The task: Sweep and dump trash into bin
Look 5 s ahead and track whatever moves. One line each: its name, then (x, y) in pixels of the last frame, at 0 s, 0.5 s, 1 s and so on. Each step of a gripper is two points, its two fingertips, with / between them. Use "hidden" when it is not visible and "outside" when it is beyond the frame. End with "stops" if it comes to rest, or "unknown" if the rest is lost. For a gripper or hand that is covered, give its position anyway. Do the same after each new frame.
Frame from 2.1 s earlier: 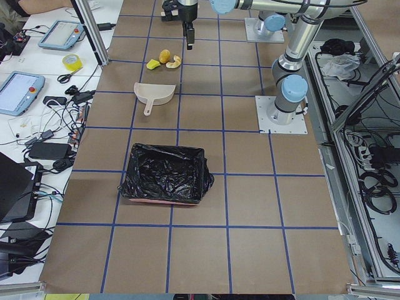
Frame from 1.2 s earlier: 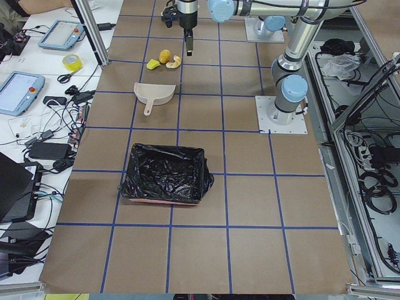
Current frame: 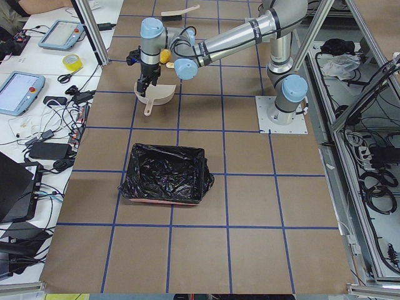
beige hand brush with black bristles: (176, 14) (176, 14) (176, 14) (176, 14) (176, 14) (176, 14) (176, 14) (176, 14) (175, 14) (170, 16) (168, 21)
robot's left gripper: (141, 97)/(151, 87) (137, 96)/(152, 89) (137, 103)/(155, 100) (138, 104)/(156, 104) (143, 108)/(160, 108) (140, 109)/(155, 109) (140, 110)/(155, 110) (143, 111)/(152, 111) (145, 111)/(151, 111) (145, 107)/(151, 107) (146, 105)/(152, 105)
robot's right gripper: outside outside (192, 3)/outside (192, 9)/(187, 3) (194, 14)/(190, 8) (195, 14)/(191, 9) (195, 14)/(192, 11) (194, 12)/(192, 10) (192, 11)/(191, 9) (186, 16)/(185, 14) (186, 27)/(186, 25)

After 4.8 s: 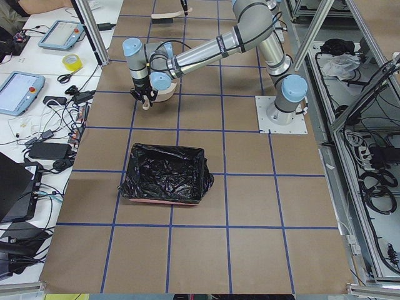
beige hand brush with black bristles: (168, 17) (168, 28) (168, 40) (169, 52) (167, 60) (165, 69) (165, 75) (168, 70) (172, 60) (176, 51) (181, 49)
robot's right gripper: (186, 22)/(185, 20) (186, 35)/(186, 33) (187, 45)/(187, 42) (186, 51)/(187, 49) (183, 59)/(184, 57) (182, 69)/(182, 66) (184, 78)/(185, 75) (185, 80)/(186, 77) (190, 70)/(191, 68) (197, 53)/(198, 51) (204, 51)/(206, 49)

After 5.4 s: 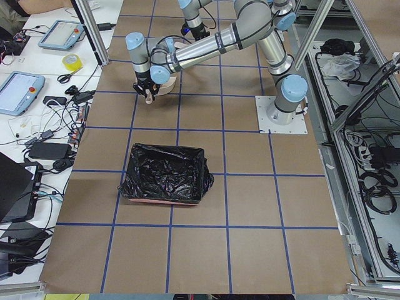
beige dustpan: (156, 86) (156, 86) (156, 86) (155, 85) (155, 85) (155, 84) (155, 84) (153, 86) (152, 89) (160, 116) (170, 151)
beige hand brush with black bristles: (185, 49) (178, 57) (171, 65) (171, 70) (170, 73) (169, 62) (168, 50) (168, 32) (169, 13) stops
orange oval bread roll: hidden hidden hidden hidden hidden hidden hidden hidden (151, 87) (158, 113) (168, 148)
pale curved croissant: hidden hidden (170, 76) (167, 80) (165, 82) hidden hidden hidden (158, 87) (166, 113) (177, 148)
robot's left gripper: (148, 100)/(153, 100) (148, 101)/(153, 100) (148, 101)/(154, 100) (148, 100)/(154, 100) (148, 100)/(154, 100) (148, 99)/(154, 99) (147, 98)/(153, 98) (144, 101)/(150, 101) (141, 107)/(148, 107) (147, 133)/(155, 133) (164, 181)/(173, 182)
robot's right gripper: (206, 56)/(208, 53) (201, 63)/(203, 60) (193, 68)/(194, 66) (188, 75)/(189, 72) (186, 78)/(188, 76) (189, 72)/(190, 70) (187, 50)/(188, 47) (189, 25)/(190, 22) (189, 10)/(189, 8) (186, 13)/(186, 10) (186, 13)/(186, 11)

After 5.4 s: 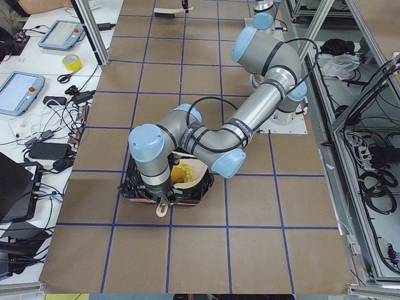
beige dustpan: (178, 176) (172, 180) (168, 182) (168, 182) (168, 180) (165, 164) (161, 148) (152, 125) (142, 103) (140, 92) (147, 93)
orange oval bread roll: (176, 174) (168, 172) (162, 169) (161, 164) (159, 160) hidden hidden hidden hidden (159, 160) (159, 160)
pale curved croissant: (185, 173) (178, 174) (174, 173) (178, 167) (181, 163) stops
robot's left gripper: (161, 204)/(170, 205) (150, 209)/(159, 210) (147, 207)/(157, 207) (149, 207)/(159, 207) (146, 204)/(155, 205) (145, 190)/(154, 192) (134, 164)/(143, 166) (124, 134)/(132, 135) (127, 116)/(134, 116) (134, 110)/(140, 109) (142, 112)/(148, 111)
robot's right gripper: (187, 14)/(187, 12) (187, 16)/(187, 14) (187, 16)/(187, 13) (186, 11)/(187, 4) outside outside outside stops

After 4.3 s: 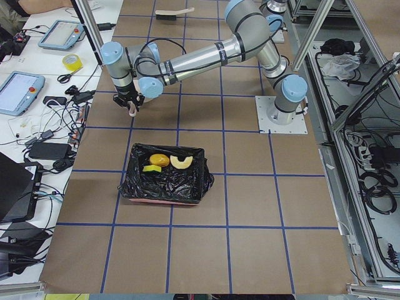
beige dustpan: (138, 91) (144, 93) (150, 94) (153, 93) stops
robot's left gripper: (131, 112)/(137, 111) (139, 111)/(145, 111) (144, 111)/(150, 110) (147, 109)/(153, 108) (147, 108)/(154, 107) (140, 104)/(156, 102) (141, 90)/(158, 86) (151, 69)/(166, 61) (171, 54)/(181, 42) (186, 48)/(190, 35) (195, 50)/(197, 37)

